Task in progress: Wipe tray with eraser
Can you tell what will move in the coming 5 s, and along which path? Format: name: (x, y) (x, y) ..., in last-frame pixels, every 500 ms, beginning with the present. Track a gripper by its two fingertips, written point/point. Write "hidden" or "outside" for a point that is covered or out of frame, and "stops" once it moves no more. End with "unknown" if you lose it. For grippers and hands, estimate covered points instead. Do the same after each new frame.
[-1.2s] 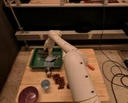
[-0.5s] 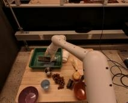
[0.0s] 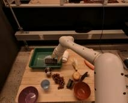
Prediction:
dark eraser: (51, 61) (52, 55) (51, 53) (50, 56) (48, 59) (47, 60) (46, 57) (45, 54) (43, 58) (43, 62) (46, 58)
green tray: (47, 58) (47, 58) (47, 59) (47, 59) (48, 60) stops
gray crumpled wrapper: (50, 59) (50, 59) (50, 59) (52, 61) (53, 63) (54, 64) (56, 63) (57, 62) stops
blue-gray packet: (49, 64) (49, 64) (50, 65) (51, 66) (52, 67) (53, 67) (54, 66) (54, 66) stops
small metal cup: (48, 72) (48, 72) (48, 72) (48, 73) (48, 74) stops
white bottle: (65, 56) (65, 56) (66, 56) (67, 57) stops
robot's right gripper: (53, 58)/(53, 58) (55, 54)/(54, 53) (52, 48)/(52, 48) (46, 51)/(45, 50) (46, 57)/(45, 56) (52, 57)/(52, 56) (55, 51)/(54, 51) (49, 50)/(48, 49) (44, 55)/(44, 55) (45, 59)/(45, 59) (48, 55)/(47, 54)

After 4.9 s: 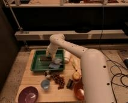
dark eraser: (46, 59) (44, 55) (41, 56) (41, 58) (43, 57) (45, 56) (45, 56) (42, 57) (42, 63) (45, 65) (46, 60)
gray crumpled wrapper: (57, 61) (57, 61) (57, 61) (57, 61) (57, 61) (57, 60) (57, 60) (57, 60) (57, 60) (58, 60) (59, 59)
blue-gray packet: (54, 66) (54, 66) (54, 66) (54, 66) (55, 66) (56, 66) (57, 66) (57, 66) (57, 66) (57, 66) (58, 64)
robot's right gripper: (48, 56)/(47, 56) (47, 51)/(47, 51) (42, 53)/(42, 53) (44, 57)/(43, 56) (49, 60)/(49, 60) (50, 56)/(50, 56) (47, 51)/(46, 51) (44, 53)/(43, 53) (44, 61)/(43, 60) (48, 63)/(47, 62) (49, 57)/(49, 56)

